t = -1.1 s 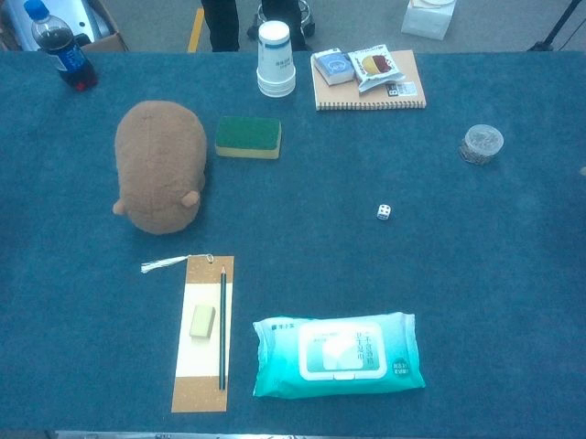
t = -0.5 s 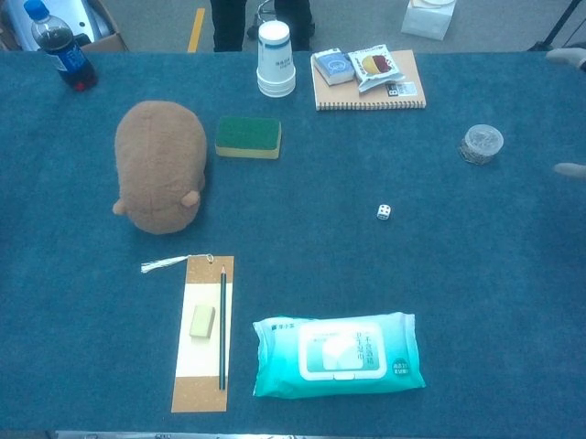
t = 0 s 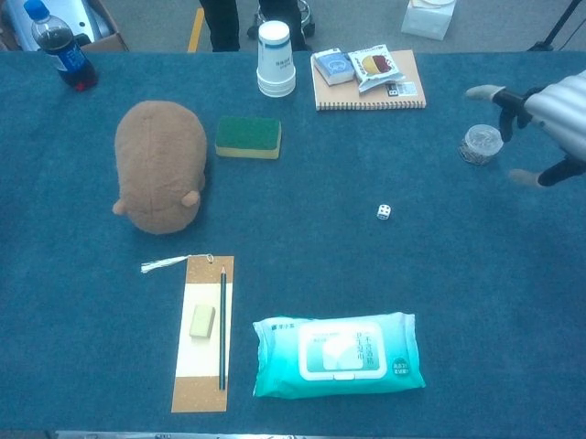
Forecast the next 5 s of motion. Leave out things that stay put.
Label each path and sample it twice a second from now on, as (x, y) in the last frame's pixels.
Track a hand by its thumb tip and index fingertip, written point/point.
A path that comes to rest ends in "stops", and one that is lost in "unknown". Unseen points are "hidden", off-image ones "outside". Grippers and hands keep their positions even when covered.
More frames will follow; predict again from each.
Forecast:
small white die: (384, 212) (384, 212) (384, 212) (384, 212) (384, 212) (384, 212) (382, 214) (381, 217) (379, 220) stops
silver robot hand: (512, 175)/(468, 93) (453, 164)/(404, 134) (424, 183)/(379, 168) (420, 202)/(383, 192) (423, 202)/(387, 195) (422, 204)/(388, 198) (419, 209)/(386, 205) (418, 212)/(384, 208) (417, 214)/(382, 210) (439, 199)/(407, 178) (521, 138)/(503, 53)

